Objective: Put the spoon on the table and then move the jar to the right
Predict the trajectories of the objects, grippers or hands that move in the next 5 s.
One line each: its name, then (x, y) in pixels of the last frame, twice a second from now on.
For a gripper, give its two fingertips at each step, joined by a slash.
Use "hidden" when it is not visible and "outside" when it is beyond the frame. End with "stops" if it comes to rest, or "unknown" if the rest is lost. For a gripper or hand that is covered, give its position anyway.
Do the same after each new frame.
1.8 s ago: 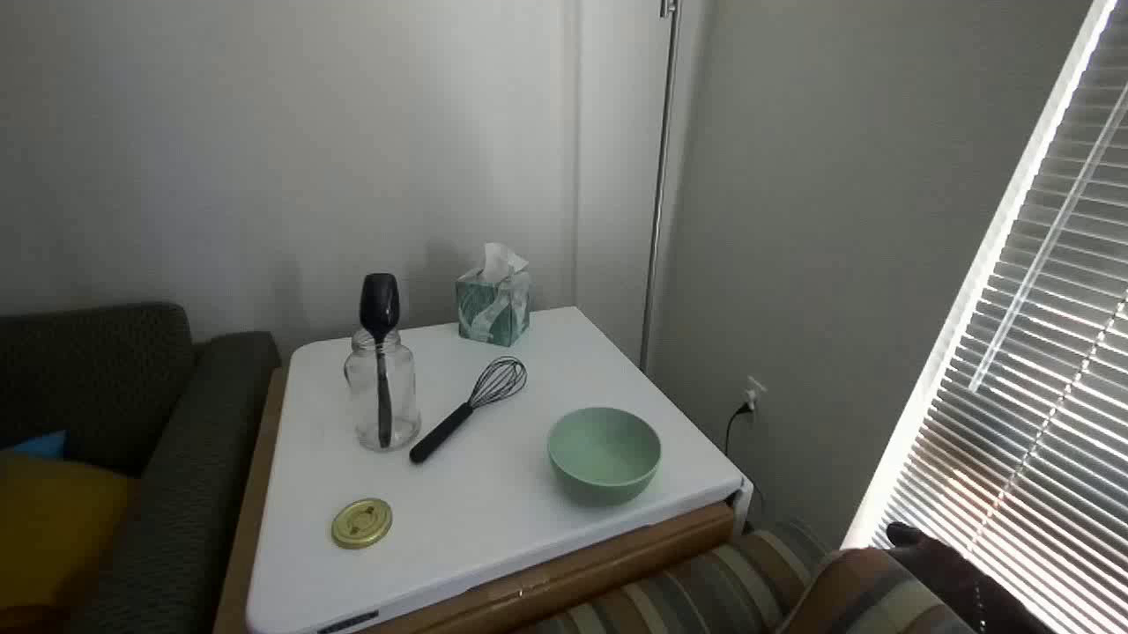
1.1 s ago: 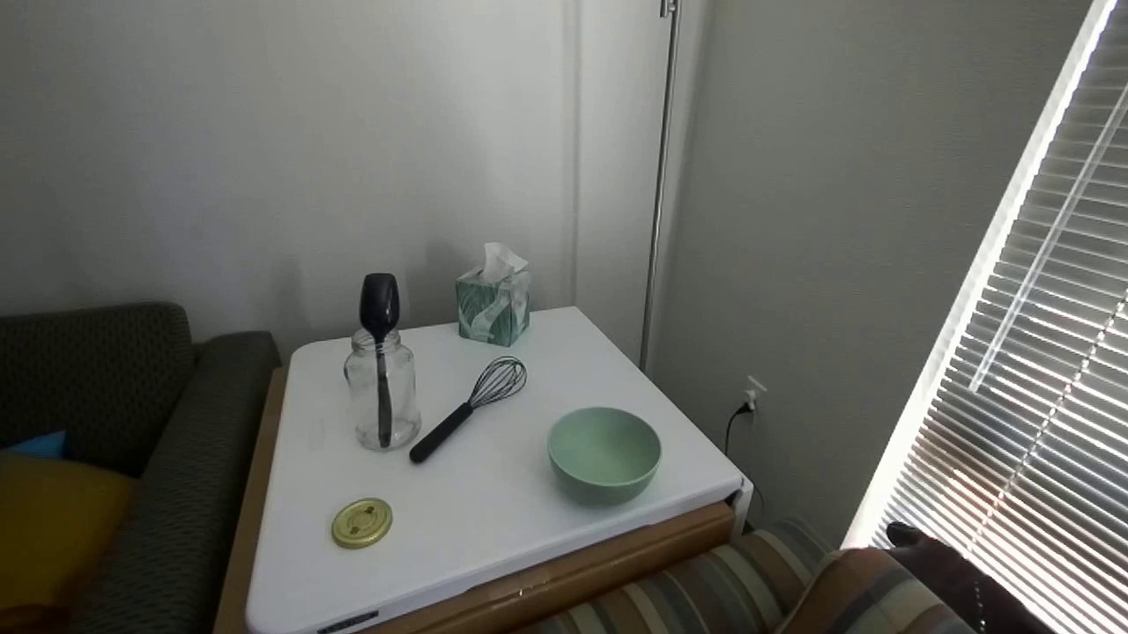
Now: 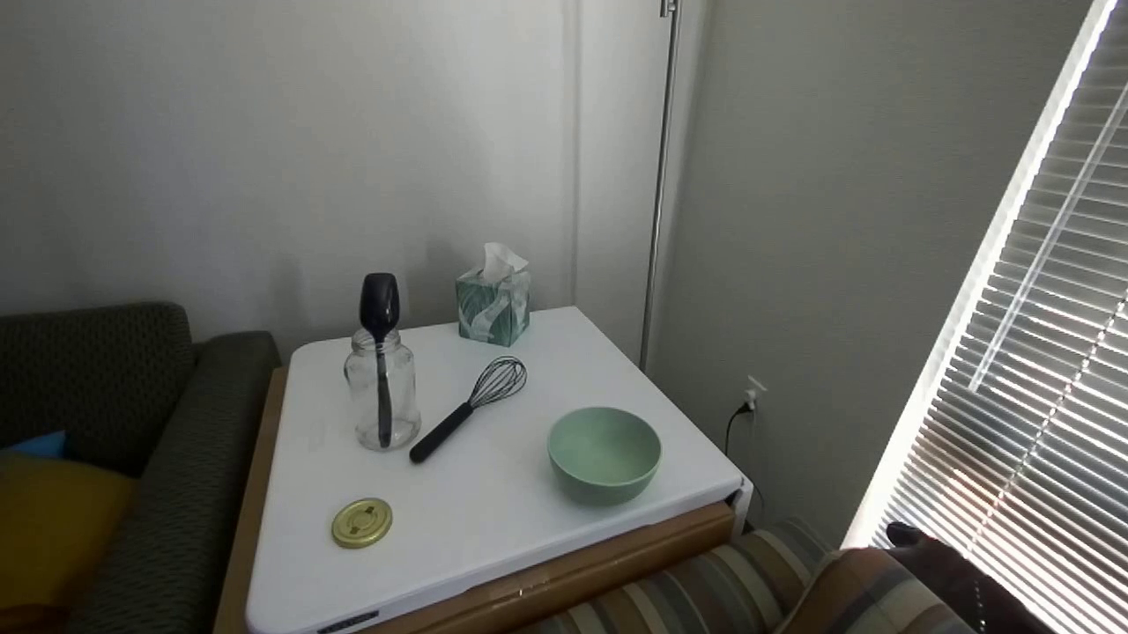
gripper: outside outside outside outside outside outside outside outside outside (18, 228)/outside (99, 217)/(70, 178)

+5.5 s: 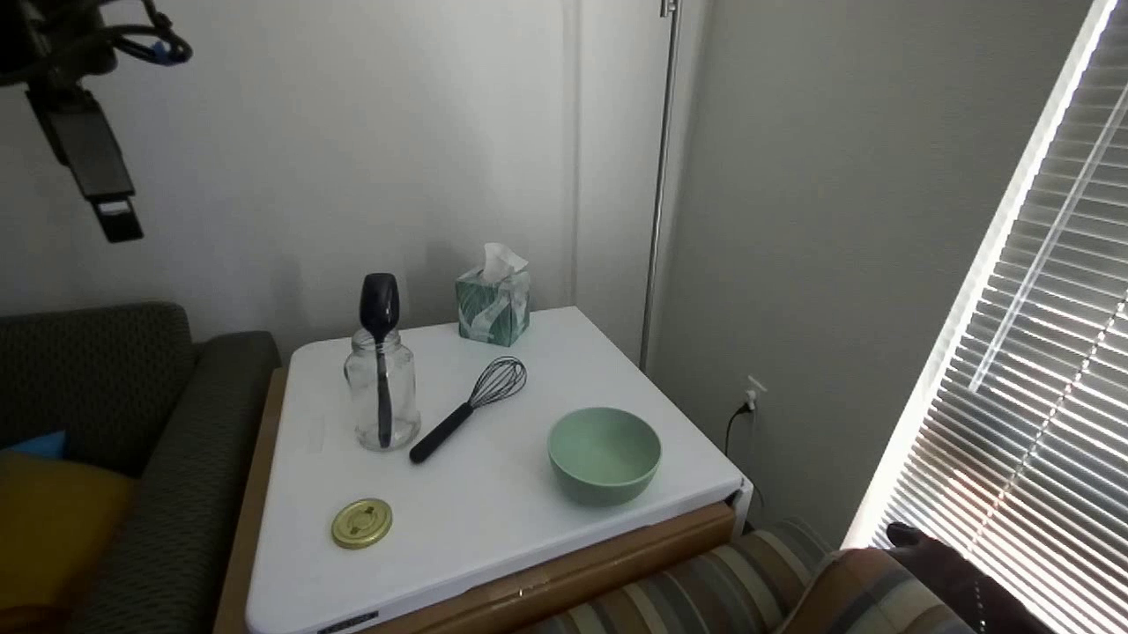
gripper: (122, 236)/(99, 195) (225, 262)/(181, 234) (319, 263)/(266, 250) (319, 271)/(267, 258) (380, 319)/(325, 309) (411, 300)/(353, 294) (416, 294)/(356, 292) (398, 304)/(357, 300) (391, 299)/(360, 294) (392, 280)/(366, 278) (392, 225)/(392, 225)

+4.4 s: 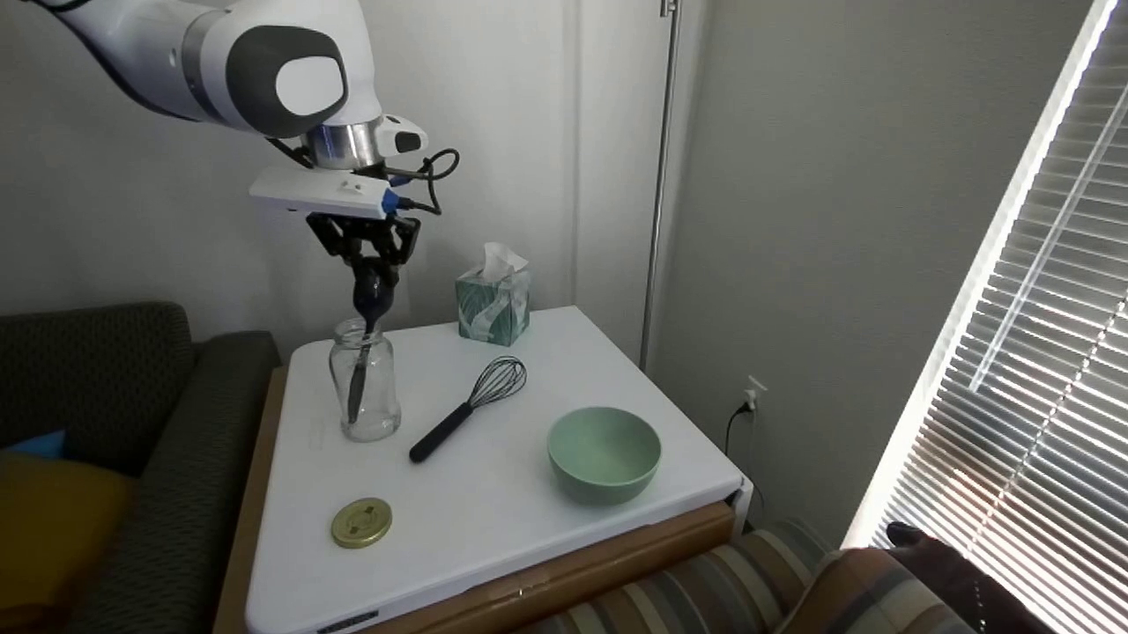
black serving spoon: (367, 333) (364, 338) (363, 340) (363, 340) (363, 340) (361, 339) (353, 327) (358, 294) (389, 270) (413, 227) (442, 208)
clear glass jar: (365, 380) (364, 380) (363, 380) (363, 380) (363, 380) (361, 380) (352, 376) (349, 365) (376, 366) (401, 363) (409, 361)
gripper: (392, 286)/(365, 283) (388, 238)/(387, 238) (405, 206)/(388, 211) (386, 274)/(339, 274) (377, 298)/(324, 288) (381, 317)/(348, 310) (370, 289)/(363, 288) (377, 260)/(373, 260) (411, 238)/(407, 238) (419, 189)/(415, 190) (448, 116)/(444, 119)

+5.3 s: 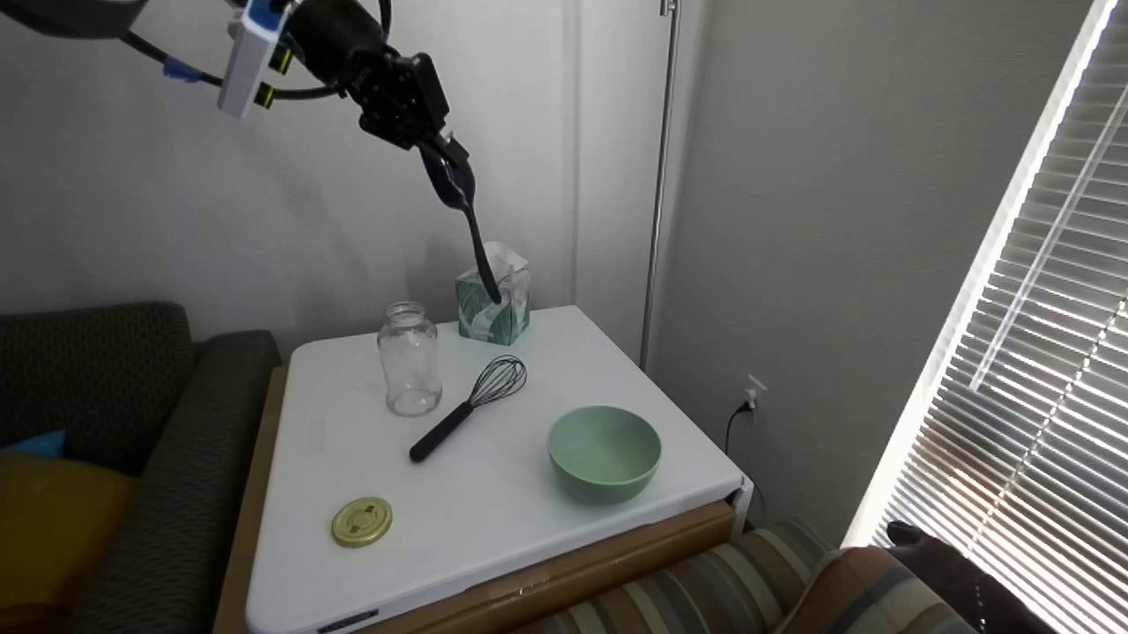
black serving spoon: (462, 211) (503, 313) (491, 383) (473, 400) (477, 402) (482, 404) (485, 407) (481, 408) (479, 410) (483, 422) (485, 426)
gripper: (462, 158)/(458, 161) (506, 292)/(504, 291) (474, 386)/(475, 382) (450, 408)/(452, 402) (461, 391)/(464, 386) (484, 391)/(487, 386) (465, 426)/(468, 421) (452, 428)/(455, 423) (453, 431)/(456, 426) (440, 483)/(454, 457) (445, 484)/(472, 426)

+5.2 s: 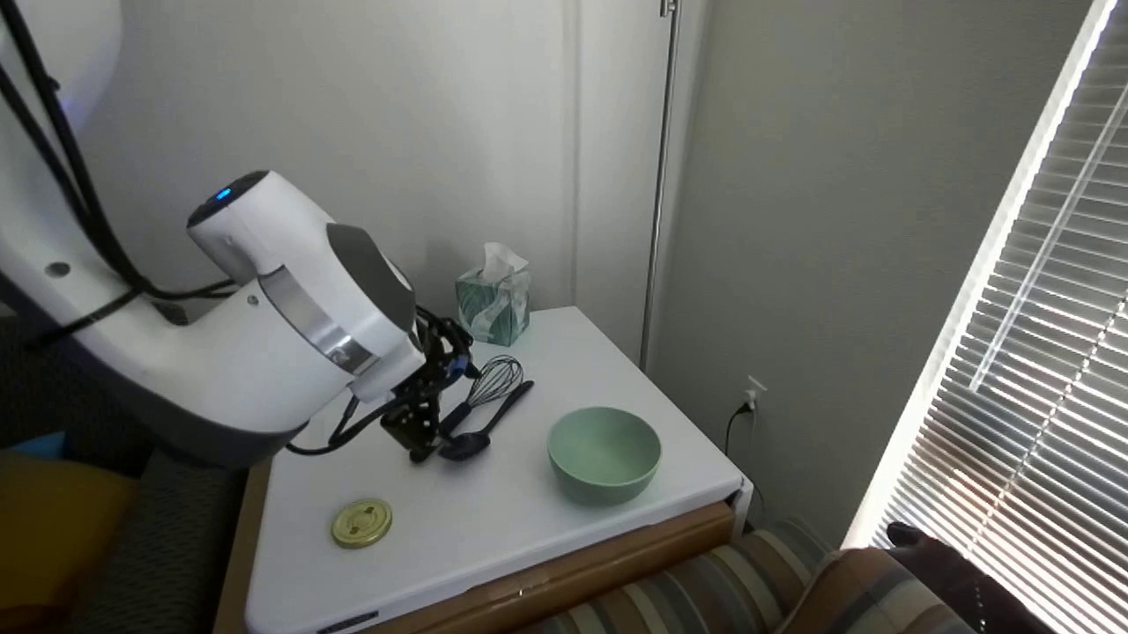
gripper: (451, 443)/(474, 382) (405, 359)/(405, 300) (348, 374)/(327, 323) (341, 374)/(318, 323) (327, 417)/(284, 379) (342, 436)/(292, 409) (351, 427)/(293, 413) (361, 392)/(295, 401) (390, 359)/(326, 379) (389, 356)/(326, 376) (383, 366)/(318, 385)

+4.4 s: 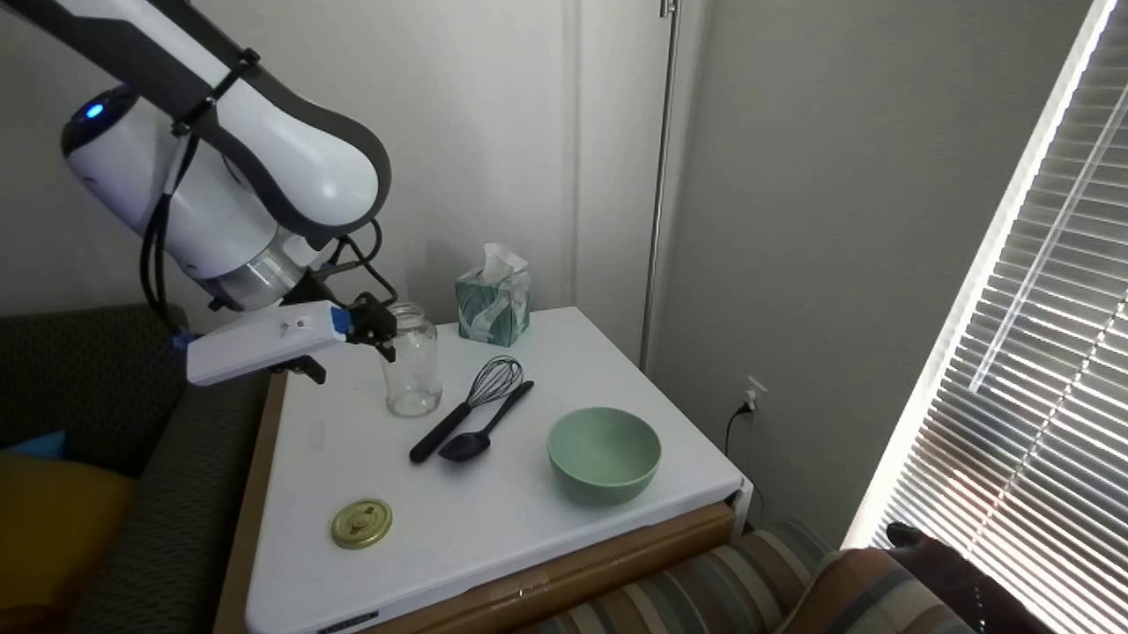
gripper: (389, 356)/(326, 376) (385, 357)/(321, 376) (367, 432)/(295, 451) (416, 391)/(350, 409) (430, 371)/(368, 384) (441, 354)/(387, 355) (447, 321)/(398, 311) (446, 321)/(399, 308) (442, 318)/(399, 301) (404, 425)/(368, 399) (410, 424)/(379, 399)

